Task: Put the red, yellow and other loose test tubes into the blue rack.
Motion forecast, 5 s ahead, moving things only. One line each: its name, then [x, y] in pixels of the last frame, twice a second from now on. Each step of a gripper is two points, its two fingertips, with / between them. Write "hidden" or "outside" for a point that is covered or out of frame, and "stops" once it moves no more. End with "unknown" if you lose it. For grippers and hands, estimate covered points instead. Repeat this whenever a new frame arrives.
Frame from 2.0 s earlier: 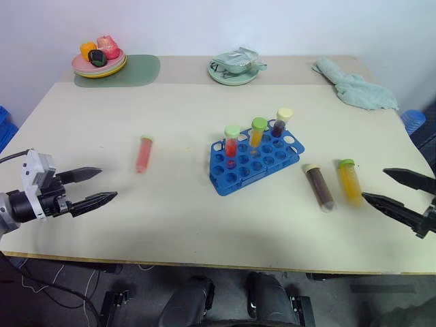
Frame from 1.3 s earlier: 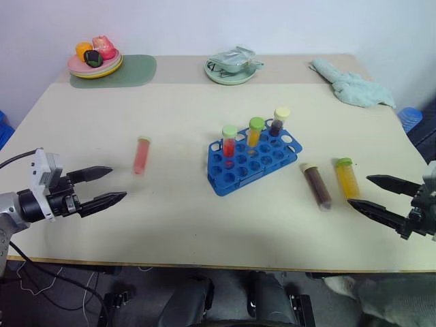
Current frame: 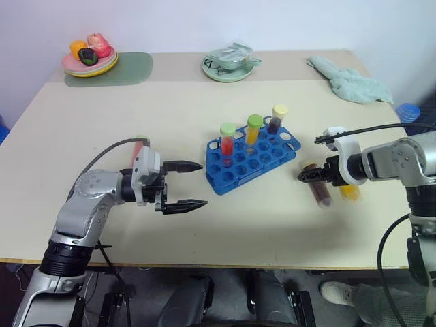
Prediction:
brown test tube with cream cap: [317, 184] [316, 180] [300, 176] [292, 154] [284, 132] [279, 125] [279, 125] [275, 129] [275, 122] [297, 160] [296, 159]
yellow test tube with green cap: [347, 179] [343, 178] [344, 178] [339, 175] [334, 172] [331, 170] [329, 170] [328, 170] [328, 169] hidden [328, 170]
red test tube with pale green cap: [138, 154] [137, 155] [137, 155] [132, 156] [128, 158] [126, 159] stops
left gripper: [203, 166]/[208, 202] [198, 173]/[203, 208] [193, 170]/[200, 203] [192, 162]/[201, 194] [190, 154]/[202, 184] [197, 148]/[210, 179] [206, 148]/[221, 179] [207, 147]/[222, 179] [208, 147]/[222, 180] [213, 147]/[227, 179] [212, 149]/[226, 179]
right gripper: [298, 177]/[301, 178] [307, 167]/[299, 173] [297, 164]/[285, 169] [296, 141]/[281, 143] [295, 118]/[278, 117] [292, 111]/[273, 109] [292, 111]/[274, 109] [288, 114]/[270, 114] [311, 87]/[274, 99] [314, 87]/[278, 97] [332, 109]/[303, 112]

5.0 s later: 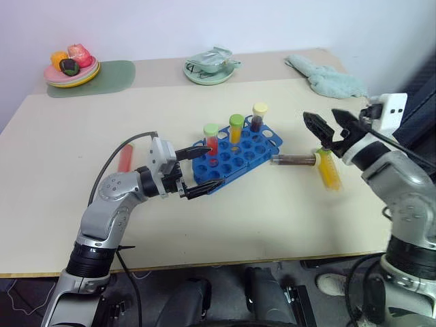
brown test tube with cream cap: [296, 159] [300, 161] [300, 161] [300, 161] [299, 161] [298, 162] [298, 164] [298, 164] [299, 164] [299, 167] [297, 176]
left gripper: [212, 149]/[226, 179] [212, 150]/[227, 180] [209, 154]/[222, 184] [206, 152]/[221, 183] [206, 153]/[221, 184] [206, 154]/[220, 185] [206, 154]/[219, 186] stops
right gripper: [332, 109]/[303, 112] [313, 137]/[293, 159] [301, 141]/[296, 169] [298, 151]/[295, 177] [295, 152]/[295, 178] [293, 153]/[296, 179] [292, 150]/[291, 175] [293, 154]/[292, 177] [294, 158]/[293, 179] [293, 162]/[295, 183] [288, 168]/[298, 190]

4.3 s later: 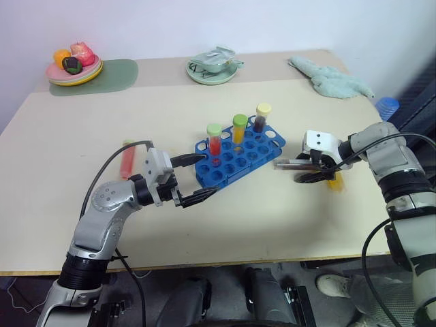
brown test tube with cream cap: [299, 164] [298, 172] [297, 181] [292, 187] [283, 180] [274, 174] [269, 171] [266, 170] [267, 171] [267, 172] [270, 173]
left gripper: [206, 156]/[219, 188] [206, 157]/[219, 189] [205, 157]/[218, 189] [205, 158]/[218, 190] [210, 155]/[223, 186] [216, 152]/[227, 183] [219, 150]/[231, 181] [223, 148]/[234, 178] [222, 149]/[233, 179] stops
right gripper: [295, 160]/[294, 181] [290, 166]/[297, 188] [285, 171]/[299, 195] [280, 175]/[300, 200] [269, 154]/[285, 171] [258, 132]/[270, 142] [264, 143]/[274, 150] [267, 161]/[275, 166] [265, 163]/[274, 168] [263, 165]/[273, 169] [264, 165]/[272, 171]

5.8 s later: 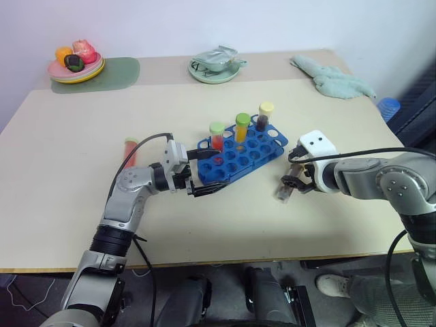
brown test tube with cream cap: [291, 181] [286, 181] [282, 180] [286, 165] [279, 144] [275, 134] [271, 124] [269, 131] [273, 134] stops
yellow test tube with green cap: hidden hidden [334, 170] [334, 170] [332, 169] [327, 168] [323, 166] [324, 167] [326, 168] [328, 168] [332, 168]
red test tube with pale green cap: [129, 157] [130, 157] [130, 157] [129, 157] [127, 158] [124, 160] [121, 162] [122, 161] stops
left gripper: [221, 151]/[230, 182] [220, 153]/[229, 183] [219, 155]/[228, 185] [216, 155]/[226, 186] [213, 154]/[223, 185] [205, 153]/[215, 183] [196, 151]/[208, 180] [197, 150]/[209, 180] [210, 154]/[219, 185] [220, 160]/[226, 192] [224, 164]/[229, 197]
right gripper: [290, 161]/[281, 179] [287, 167]/[279, 181] [285, 173]/[276, 183] [290, 161]/[280, 170] [283, 141]/[272, 150] [280, 133]/[267, 138] [277, 124]/[263, 126] [287, 118]/[261, 127] [322, 121]/[291, 133] [339, 130]/[311, 140] [335, 142]/[315, 150]

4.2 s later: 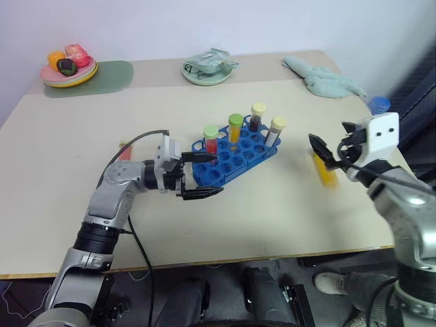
yellow test tube with green cap: [326, 168] [330, 168] [333, 168] [337, 170] [297, 150] [256, 129] [251, 131] [248, 132] [245, 133] [246, 138] [248, 143]
left gripper: [218, 157]/[224, 189] [222, 162]/[227, 194] [226, 166]/[230, 199] [229, 170]/[232, 203] [216, 161]/[223, 192] [202, 152]/[215, 181] [196, 154]/[210, 183] [188, 157]/[203, 186] [181, 159]/[196, 187] [177, 156]/[193, 183] [173, 154]/[191, 178]
right gripper: [342, 123]/[309, 134] [338, 135]/[313, 144] [333, 147]/[317, 154] [330, 159]/[320, 166] [297, 136]/[282, 142] [264, 112]/[245, 119] [260, 116]/[241, 120] [257, 119]/[239, 121] [255, 121]/[237, 123] [257, 119]/[237, 125] [260, 117]/[237, 128]

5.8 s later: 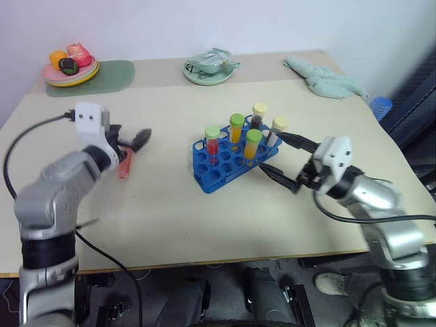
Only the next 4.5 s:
brown test tube with cream cap: [275, 133] [277, 133] [277, 133] [279, 134] stops
red test tube with pale green cap: [125, 160] [127, 159] [126, 159] [139, 158] [155, 156] [182, 153] [210, 150] [233, 148] [240, 149] [235, 154]
left gripper: [121, 126]/[151, 130] [123, 127]/[134, 141] [121, 150]/[136, 154] [136, 148]/[151, 154] [152, 146]/[166, 155] [179, 144]/[192, 154] [207, 140]/[221, 149] [231, 137]/[245, 146] [238, 139]/[250, 149] [236, 136]/[251, 152]
right gripper: [276, 134]/[256, 161] [269, 136]/[262, 176] [260, 134]/[255, 170] [260, 138]/[253, 172] [262, 145]/[252, 176] [269, 158]/[256, 185] [281, 167]/[264, 192] [291, 174]/[271, 197] [292, 171]/[272, 193] [292, 167]/[270, 190]

